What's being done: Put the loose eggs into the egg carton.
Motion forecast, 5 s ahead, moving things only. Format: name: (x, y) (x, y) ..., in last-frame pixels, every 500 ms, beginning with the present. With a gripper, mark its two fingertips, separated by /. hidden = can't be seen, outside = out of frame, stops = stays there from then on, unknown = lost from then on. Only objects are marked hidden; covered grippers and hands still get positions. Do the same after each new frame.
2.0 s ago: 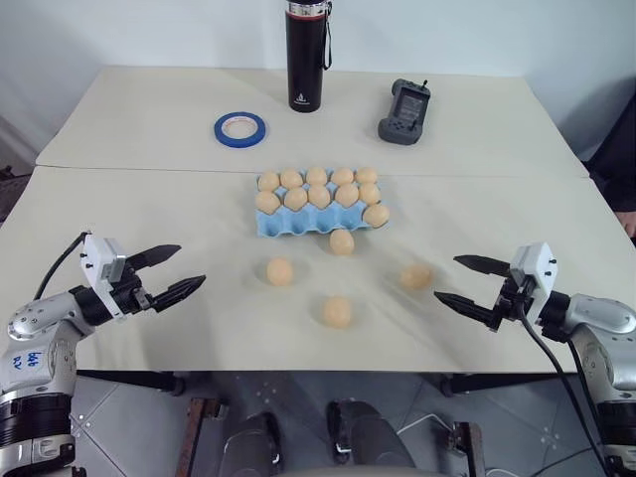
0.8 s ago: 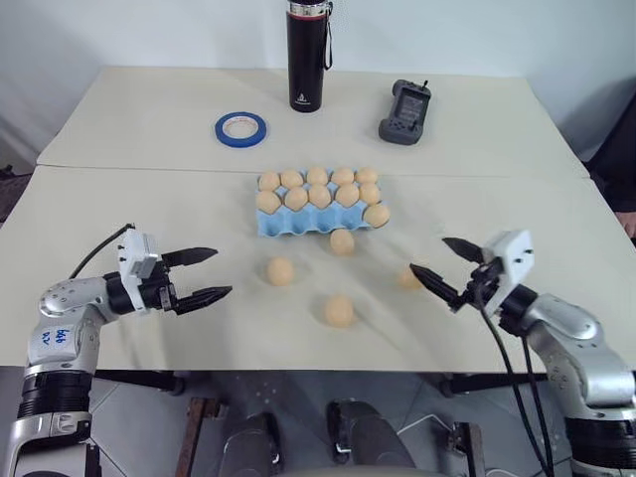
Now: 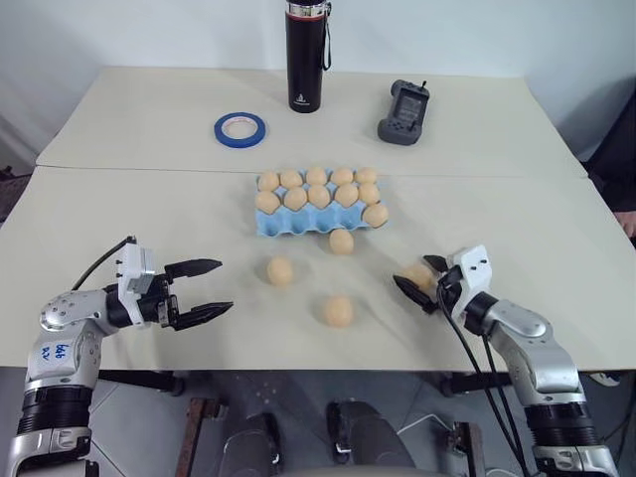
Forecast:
brown egg: (418, 277) (421, 263) (406, 244) (368, 223) (340, 197) (344, 215) (347, 215) (351, 215) (352, 216) (352, 216) hidden
brown egg: (338, 312) (338, 312) (338, 312) (338, 312) (336, 313) (334, 312) (336, 312) (339, 313) (340, 313) (340, 313) (332, 287)
left gripper: (223, 263)/(234, 303) (220, 257)/(231, 300) (215, 249)/(226, 294) (216, 249)/(224, 297) (215, 255)/(223, 303) (214, 254)/(223, 300) (214, 254)/(223, 299) (209, 254)/(218, 300) (204, 253)/(214, 299) stops
right gripper: (422, 256)/(393, 276) (427, 252)/(398, 261) (413, 233)/(381, 243) (376, 212)/(344, 226) (348, 186)/(319, 202) (362, 184)/(332, 210) (379, 248)/(361, 284) (387, 284)/(378, 328) (380, 292)/(372, 336) (347, 288)/(339, 331) (329, 263)/(319, 301)

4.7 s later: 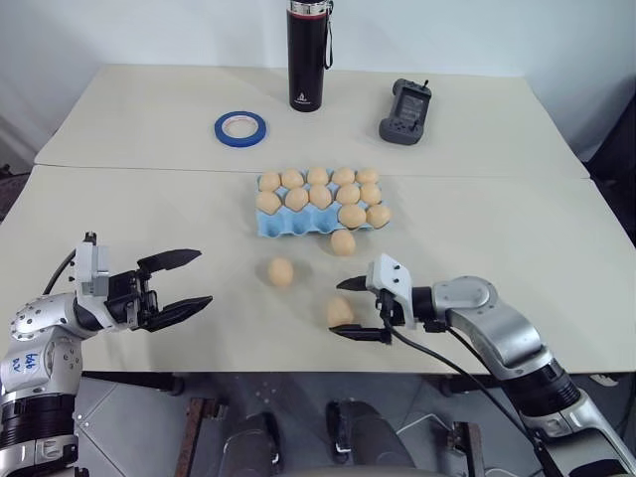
brown egg: (340, 313) (327, 270) (314, 227) (315, 212) (321, 217) (325, 217) (325, 217) (325, 217) (324, 217) (322, 217) (318, 217)
brown egg: (343, 242) (342, 242) (340, 242) (338, 242) (340, 242) (342, 242) (342, 242) (342, 242) (346, 242) (333, 222) (299, 199)
left gripper: (202, 252)/(213, 297) (200, 253)/(213, 297) (198, 253)/(213, 297) (194, 252)/(209, 296) (194, 244)/(209, 289) (190, 237)/(206, 278) (190, 235)/(206, 277) (190, 239)/(206, 282) (188, 241)/(206, 285) (189, 239)/(207, 283) (188, 235)/(209, 278)
right gripper: (336, 286)/(328, 329) (325, 248)/(313, 283) (314, 210)/(299, 237) (326, 196)/(309, 224) (365, 201)/(342, 237) (417, 249)/(396, 284) (397, 247)/(375, 278) (355, 238)/(329, 262) (352, 232)/(326, 251) (342, 211)/(317, 225) (304, 184)/(278, 202)

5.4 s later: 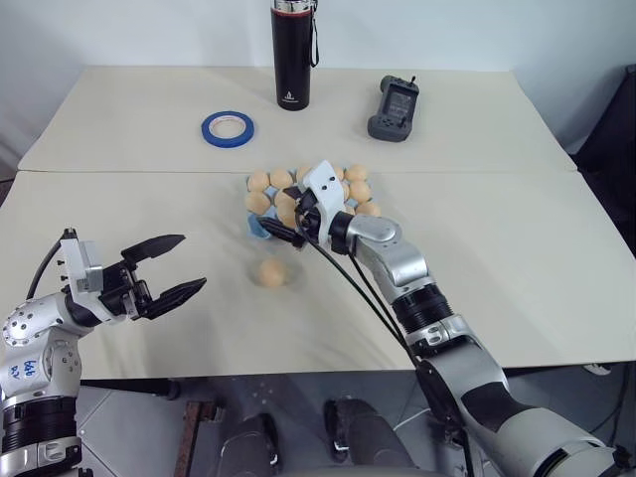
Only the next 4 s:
brown egg: (343, 215) (344, 215) (346, 216) (348, 216) (353, 216) (355, 216) stops
brown egg: hidden hidden (320, 217) (323, 217) (327, 217) (329, 217) stops
brown egg: (289, 215) (289, 218) (291, 219) (295, 219) (299, 219) (301, 219) stops
brown egg: (271, 273) (273, 273) (275, 272) (279, 272) (282, 271) (287, 250) (292, 221) (281, 219) (279, 222)
left gripper: (185, 236)/(207, 278) (167, 242)/(198, 278) (144, 250)/(187, 278) (191, 252)/(234, 275) (254, 249)/(293, 269) (276, 234)/(309, 247) (279, 209)/(307, 213) (268, 194)/(304, 200) (274, 216)/(313, 237)
right gripper: (282, 190)/(256, 218) (322, 213)/(305, 247) (373, 243)/(366, 282) (388, 249)/(382, 290) (394, 253)/(387, 294) (397, 252)/(388, 291) (399, 250)/(389, 290) stops

